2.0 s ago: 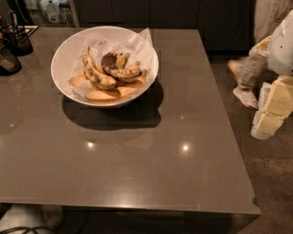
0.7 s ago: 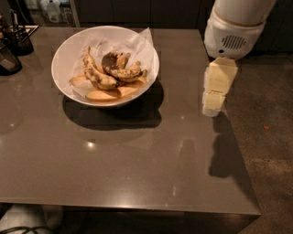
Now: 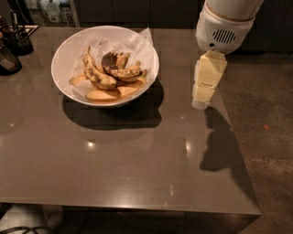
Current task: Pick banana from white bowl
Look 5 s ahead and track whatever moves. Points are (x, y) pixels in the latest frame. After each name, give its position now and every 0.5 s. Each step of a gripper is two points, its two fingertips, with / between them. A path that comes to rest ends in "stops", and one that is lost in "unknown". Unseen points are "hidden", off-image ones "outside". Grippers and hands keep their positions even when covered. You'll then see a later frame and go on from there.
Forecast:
robot gripper: (199, 107)/(202, 36) (174, 95)/(178, 27) (161, 89)/(164, 23) (153, 86)/(157, 22) (145, 84)/(150, 20) (141, 86)/(146, 23) (137, 88)/(142, 27) (135, 85)/(140, 23) (131, 81)/(136, 28) (128, 77)/(131, 38) (125, 78)/(127, 48)

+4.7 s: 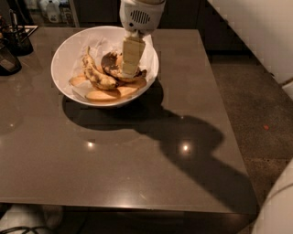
dark brown overripe banana: (119, 70) (119, 70) (119, 70) (119, 70) (118, 70) (117, 69) (116, 68) (116, 65) (115, 60) (112, 55) (106, 52)
robot gripper: (127, 76)/(130, 43) (124, 79)/(126, 51) (122, 80)/(125, 56) (121, 82)/(123, 58) (120, 83)/(122, 62) (119, 83)/(121, 66) (120, 82)/(122, 67) (122, 78)/(122, 64) (122, 71)/(122, 58) (120, 67)/(121, 53) (117, 63)/(117, 49)

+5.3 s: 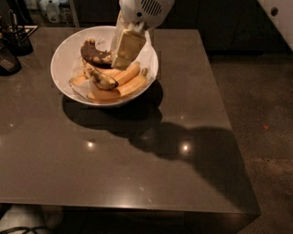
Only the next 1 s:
dark brown overripe banana: (104, 56) (100, 64) (95, 84)
robot gripper: (119, 69)/(118, 54) (115, 77)/(114, 62) (111, 99)/(110, 82)

